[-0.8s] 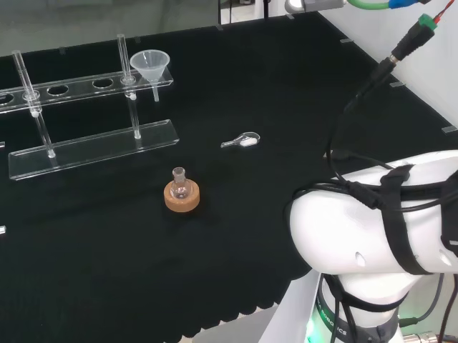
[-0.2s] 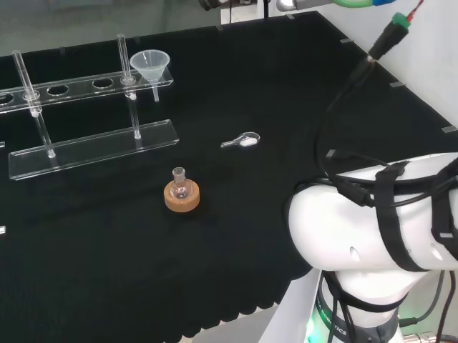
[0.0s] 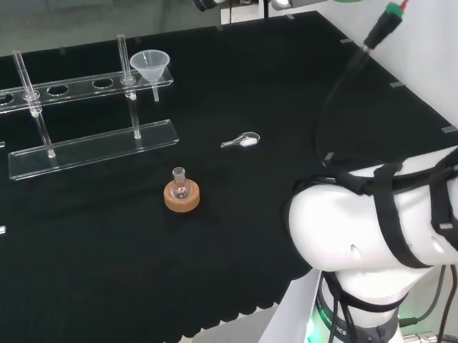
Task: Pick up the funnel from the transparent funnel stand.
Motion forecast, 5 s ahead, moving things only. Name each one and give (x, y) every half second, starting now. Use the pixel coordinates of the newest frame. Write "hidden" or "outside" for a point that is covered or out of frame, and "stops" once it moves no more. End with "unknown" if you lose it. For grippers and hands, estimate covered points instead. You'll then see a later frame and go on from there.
robot's hand: outside outside outside outside (164, 13) (150, 29) (147, 50) (144, 58) (155, 62) (146, 58) (145, 66)

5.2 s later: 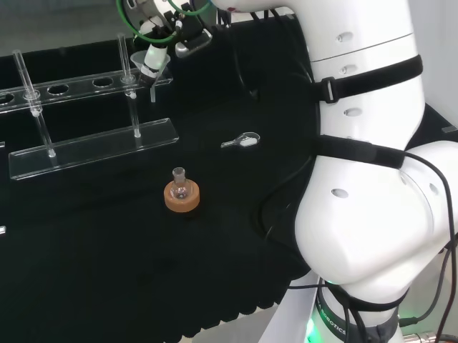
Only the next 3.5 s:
translucent plastic funnel: (151, 69) (151, 69) (150, 70) (151, 71) (150, 72) (149, 68) (152, 54) (157, 35)
robot's hand: (148, 66) (160, 65) (164, 66) (156, 65) (155, 69) (153, 66) (156, 54) (165, 37)

